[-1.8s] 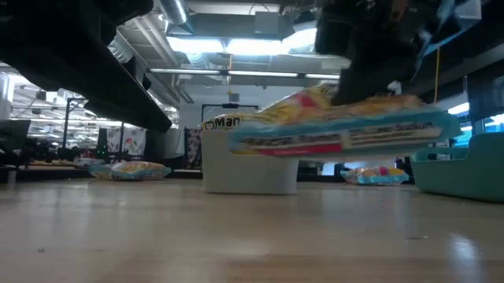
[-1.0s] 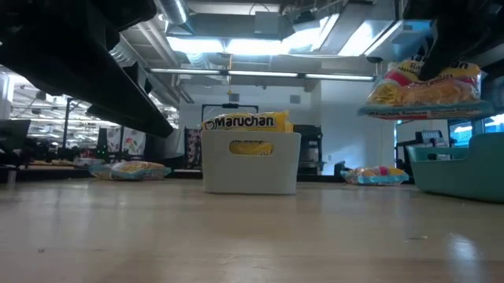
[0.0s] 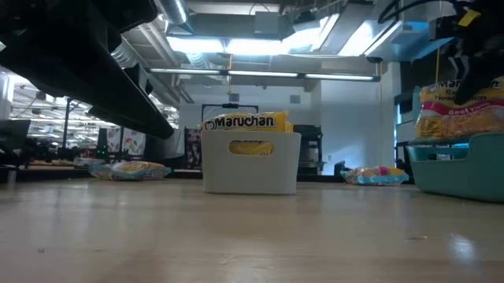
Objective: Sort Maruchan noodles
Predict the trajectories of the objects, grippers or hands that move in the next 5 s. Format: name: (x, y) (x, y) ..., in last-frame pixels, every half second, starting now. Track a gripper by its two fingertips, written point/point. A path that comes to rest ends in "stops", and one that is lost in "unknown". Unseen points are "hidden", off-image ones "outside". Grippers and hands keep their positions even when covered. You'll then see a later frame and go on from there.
blue-edged beef ramen packet: (464, 112) (463, 125) (456, 139) (444, 150) (449, 159) stops
teal plastic basket: (480, 167) (480, 167) (476, 167) (467, 167) stops
robot's left gripper: (170, 135)/(153, 121) (172, 136)/(155, 122) (170, 137)/(153, 124) (169, 139)/(151, 127) (169, 139)/(152, 127) (170, 139)/(153, 127) (187, 135)/(168, 118) (164, 92)/(118, 60) outside outside outside
robot's right gripper: (456, 102)/(454, 102) (460, 113)/(458, 112) (454, 131)/(452, 129) (438, 141)/(437, 139) (440, 144)/(433, 135) (445, 130)/(442, 124) (373, 65)/(370, 71) outside/(376, 8) outside/(366, 21) stops

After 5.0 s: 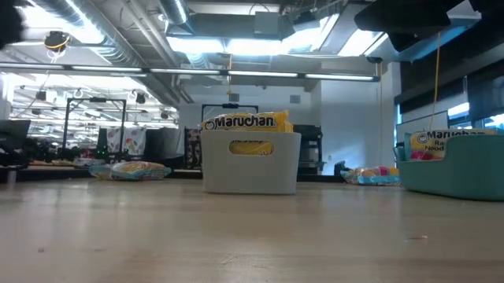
blue-edged beef ramen packet: hidden (51, 202) (48, 198) (78, 195) (154, 192) (196, 187) (196, 187) (220, 194) (220, 194) (219, 194) (213, 192)
robot's left gripper: outside (113, 169)/(42, 168) (56, 116)/outside (28, 187)/outside (145, 165)/(112, 167) (147, 131)/(128, 122) (132, 156)/(99, 154) (146, 151)/(141, 157) (120, 130)/(99, 125) (143, 162)/(127, 168) (148, 160)/(135, 167)
robot's right gripper: outside/(366, 21) outside/(339, 5) outside/(293, 35) (238, 84)/(238, 116) (250, 155)/(251, 160) (240, 149)/(248, 162) (231, 154)/(245, 158) (248, 157)/(248, 171) (271, 83)/(269, 118) (273, 152)/(285, 196) (233, 152)/(260, 206)

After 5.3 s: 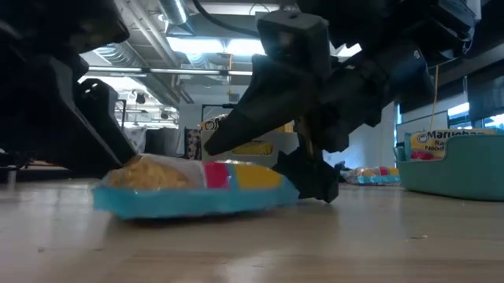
blue-edged beef ramen packet: (197, 186) (198, 183) (203, 182) (209, 182) (205, 178) (216, 169) (228, 160) (239, 152) (282, 111) (342, 64) (388, 42)
robot's left gripper: (137, 174)/(117, 184) (134, 175)/(113, 186) (149, 172)/(133, 182) (168, 158)/(155, 165) (172, 157)/(161, 163) (148, 103)/(122, 93) (139, 95)/(108, 81) (137, 97)/(106, 81) (136, 93)/(102, 73) (135, 92)/(99, 70) (152, 85)/(125, 57)
robot's right gripper: (214, 163)/(245, 213) (207, 154)/(236, 205) (199, 139)/(227, 194) (194, 130)/(220, 184) (201, 155)/(213, 178) (200, 139)/(210, 160) (204, 140)/(211, 159) (244, 122)/(249, 137) (277, 80)/(279, 96) (347, 37)/(345, 53) (383, 15)/(381, 28)

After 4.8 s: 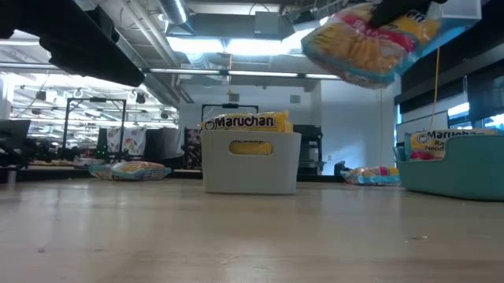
blue-edged beef ramen packet: (373, 43) (411, 39) (458, 83) (488, 118) (482, 139) (475, 160) stops
blue-edged beef ramen packet: (130, 171) (130, 171) (130, 171) (130, 171) (130, 171) (130, 171) (130, 171) (130, 171) (130, 171) (129, 171) (120, 172)
robot's left gripper: (142, 81)/(108, 50) (163, 93)/(140, 68) (189, 105)/(174, 91) (196, 108)/(184, 98) (196, 108)/(185, 97) (191, 112)/(174, 97) (190, 111)/(173, 94) (159, 85)/(165, 80) (137, 122)/(151, 128) (131, 160)/(146, 166) (127, 168)/(135, 176)
robot's right gripper: (370, 27)/(369, 40) (408, 24)/(405, 35) (461, 70)/(454, 74) (488, 108)/(479, 107) (483, 130)/(474, 127) (478, 146)/(464, 134) (467, 121)/(459, 114) (363, 102)/(362, 110) (362, 95)/(356, 105) (354, 95)/(351, 103) (355, 95)/(351, 103)

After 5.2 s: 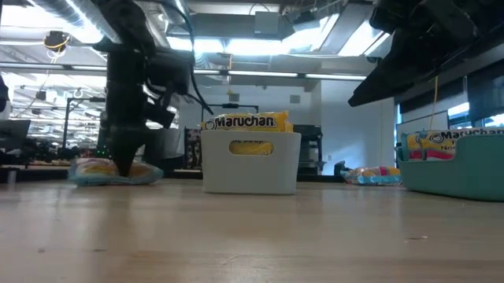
blue-edged beef ramen packet: (116, 172) (93, 178) (79, 182) (82, 182) (116, 183) (189, 188) (189, 188) (186, 188) (184, 187) (181, 187) (268, 138)
robot's left gripper: (118, 167)/(122, 177) (111, 173)/(98, 181) (107, 125)/(71, 115) (80, 140)/(81, 126) (100, 185)/(80, 187) (157, 196)/(124, 217) (161, 193)/(129, 213) (169, 187)/(141, 206) (171, 182)/(142, 200) (120, 118)/(64, 115) (107, 109)/(42, 101)
robot's right gripper: (355, 95)/(351, 103) (357, 88)/(351, 99) (345, 93)/(336, 108) (300, 90)/(291, 107) (304, 117)/(294, 135) (282, 107)/(288, 143) (231, 137)/(257, 196) (176, 151)/(216, 212) (185, 169)/(207, 201) (187, 167)/(196, 183) (278, 122)/(278, 129)

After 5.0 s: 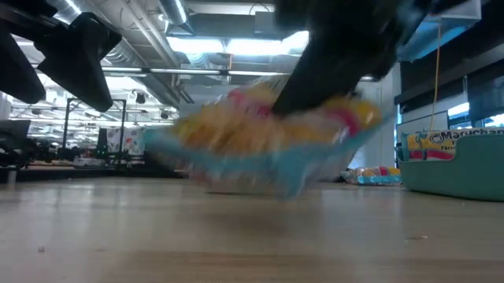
blue-edged beef ramen packet: (268, 138) (416, 66) (462, 85) (499, 143) (502, 156) stops
blue-edged beef ramen packet: (375, 175) (375, 175) (375, 175) (375, 175) (375, 175) (375, 175) (375, 175) (370, 175) (363, 175) (353, 175) (345, 176)
robot's left gripper: (107, 109)/(42, 101) (107, 107)/(40, 98) (118, 108)/(61, 99) (118, 108)/(60, 99) (124, 103)/(68, 91) (191, 128)/(175, 132) (184, 120)/(183, 119) (186, 126)/(187, 124) (186, 125)/(187, 124) (191, 118)/(192, 117) (194, 113)/(195, 112)
robot's right gripper: (278, 122)/(278, 129) (414, 55)/(411, 60) (462, 71)/(458, 70) outside outside/(492, 122) (400, 101)/(404, 97) (361, 134)/(367, 132) (377, 165)/(377, 165) (362, 173)/(362, 173) (343, 167)/(343, 167) (335, 157)/(335, 157)

